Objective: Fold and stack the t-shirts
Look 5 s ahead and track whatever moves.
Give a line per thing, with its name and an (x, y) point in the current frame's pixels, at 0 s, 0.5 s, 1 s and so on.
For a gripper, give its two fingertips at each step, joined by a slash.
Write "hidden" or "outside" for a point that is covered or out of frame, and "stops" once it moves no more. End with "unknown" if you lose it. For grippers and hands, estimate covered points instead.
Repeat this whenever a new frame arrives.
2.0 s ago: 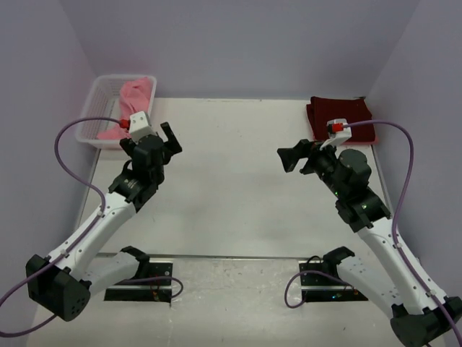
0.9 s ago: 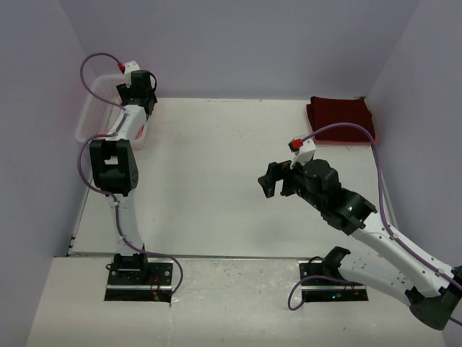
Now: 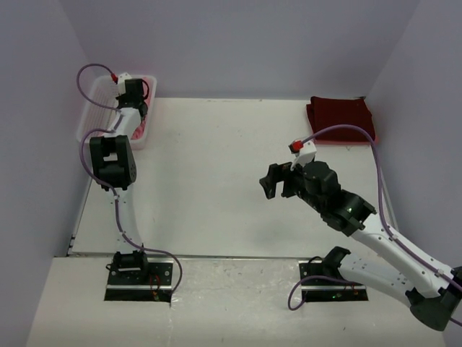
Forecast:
pink t-shirt: (131, 111) (189, 118) (247, 125) (216, 175) (229, 172) (220, 148) (220, 166) (219, 179) (219, 179) (219, 179) (226, 162)
robot's left gripper: (131, 112)/(131, 112) (133, 68)/(133, 68) (213, 59)/(213, 59) (216, 123)/(216, 123) (223, 130)/(223, 130) (212, 103)/(212, 103) (167, 134)/(192, 131) (175, 162)/(187, 161) (176, 158)/(188, 157) (170, 161)/(183, 159) (165, 168)/(178, 166)
robot's right gripper: (260, 180)/(285, 172) (259, 181)/(284, 175) (277, 169)/(304, 171) (280, 173)/(308, 174) (280, 174)/(308, 175) (273, 176)/(301, 176) (259, 178)/(286, 174) (235, 192)/(249, 188) (230, 206)/(241, 202) (231, 198)/(231, 198) (231, 126)/(231, 126)

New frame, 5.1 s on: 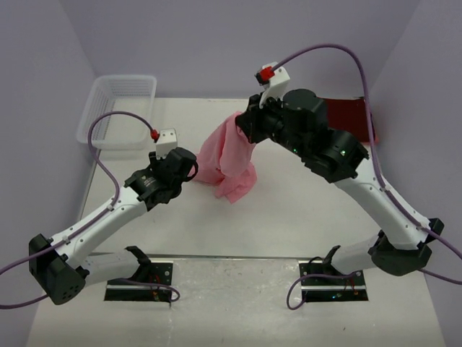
pink t-shirt: (227, 158) (239, 172) (243, 177) (233, 171) (240, 154) (243, 150) (243, 151) (245, 153) stops
robot's left gripper: (164, 170)/(177, 168) (169, 171)/(181, 169) (170, 171)/(182, 169) (170, 171)/(182, 168) (181, 172)/(194, 171) (191, 171)/(207, 170) (194, 163)/(207, 162) (202, 165)/(214, 164) (201, 163)/(214, 162) (209, 164)/(224, 163) (218, 166)/(229, 166)
robot's right gripper: (235, 118)/(235, 118) (240, 120)/(240, 120) (252, 121)/(252, 121) (222, 92)/(222, 92) (260, 93)/(260, 93) (262, 118)/(262, 118) (272, 113)/(272, 113) (276, 114)/(284, 113) (265, 133)/(276, 132) (256, 147)/(266, 146) (253, 157)/(264, 157)

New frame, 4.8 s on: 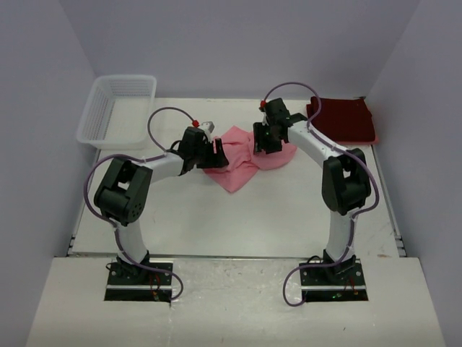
pink t-shirt: (246, 155) (248, 156) (248, 156) (244, 163) (241, 171) (233, 175) (246, 187) (244, 182) stops
robot's left gripper: (214, 164)/(228, 163) (222, 169)/(226, 169) (224, 168)/(224, 168) (200, 138)/(200, 138) (161, 135)/(161, 135) (135, 146)/(135, 146) (160, 151)/(160, 151) (162, 179)/(175, 176) (168, 180)/(179, 177) (178, 181)/(186, 179) (186, 183)/(195, 181)
robot's right gripper: (255, 153)/(265, 152) (250, 158)/(261, 157) (255, 159)/(255, 159) (264, 141)/(264, 141) (296, 135)/(296, 135) (321, 146)/(321, 146) (315, 139)/(315, 139) (294, 131)/(305, 131) (289, 152)/(305, 154) (274, 208)/(288, 210) (283, 222)/(297, 227)

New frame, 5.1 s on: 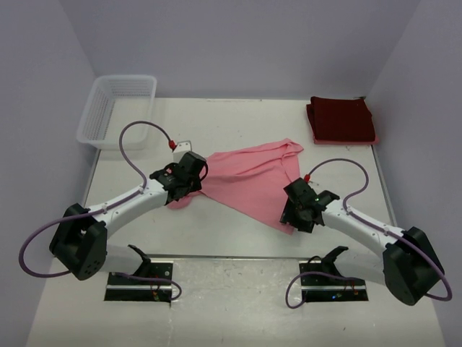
pink t-shirt: (244, 182) (244, 182) (244, 181) (240, 174) (244, 164) (257, 169) (258, 169) (258, 169) (258, 169) (255, 168) (235, 134)
robot's left gripper: (187, 183)/(195, 182) (186, 183)/(195, 182) (185, 183)/(195, 181) (181, 185)/(193, 183) (172, 187)/(186, 184) (179, 190)/(189, 187) (185, 190)/(194, 186) (191, 185)/(194, 183) (189, 186)/(189, 186) (185, 172)/(185, 172) (158, 84)/(158, 84)
robot's right gripper: (283, 223)/(297, 228) (280, 225)/(290, 230) (281, 230)/(281, 230) (285, 181)/(285, 181) (302, 126)/(302, 126) (322, 120)/(322, 120) (317, 125)/(317, 125) (316, 124)/(316, 124) (315, 125)/(315, 125) (315, 124)/(315, 124) (325, 87)/(325, 87)

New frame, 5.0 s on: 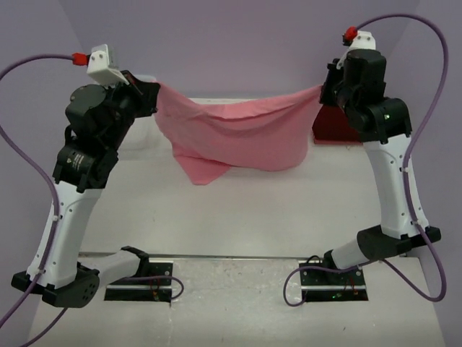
pink t-shirt: (235, 134) (228, 137) (205, 216) (221, 207) (233, 186) (236, 181) (238, 179) (237, 182) (237, 189) (236, 194) (236, 195)
robot's left gripper: (158, 84)/(158, 84) (96, 82)/(96, 82) (69, 83)/(69, 83) (194, 126)/(194, 126) (193, 124)/(193, 124) (191, 115)/(191, 115) (185, 117)/(185, 117) (191, 120)/(191, 120) (186, 138)/(186, 138) (178, 156)/(178, 156) (177, 172)/(179, 172)
robot's right gripper: (325, 87)/(325, 87) (371, 105)/(371, 105) (355, 143)/(355, 143) (294, 144)/(294, 144) (297, 130)/(297, 130) (312, 117)/(312, 117) (313, 122)/(313, 122) (313, 134)/(313, 134) (315, 149)/(315, 149) (317, 164)/(317, 164) (316, 166)/(316, 166)

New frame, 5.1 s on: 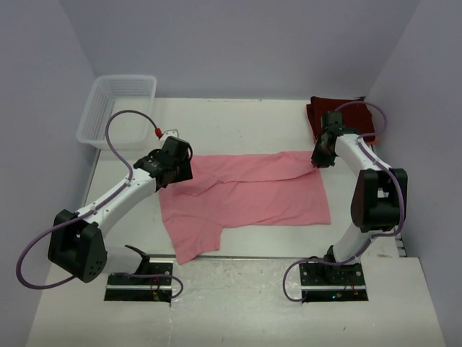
robot's left gripper: (170, 177)/(186, 174) (180, 163)/(190, 160) (166, 153)/(175, 150) (165, 155)/(173, 152) (167, 157)/(174, 155) (169, 156)/(176, 154) (172, 151)/(176, 149) (170, 151)/(170, 151) (164, 148)/(164, 148) stops
robot's right gripper: (315, 166)/(317, 166) (310, 150)/(321, 154) (306, 146)/(316, 149) (309, 139)/(320, 143) (309, 140)/(319, 144) (308, 141)/(318, 145) (307, 141)/(317, 145) (307, 141)/(318, 145) (309, 151)/(319, 154) (307, 150)/(316, 153) (310, 155)/(311, 155)

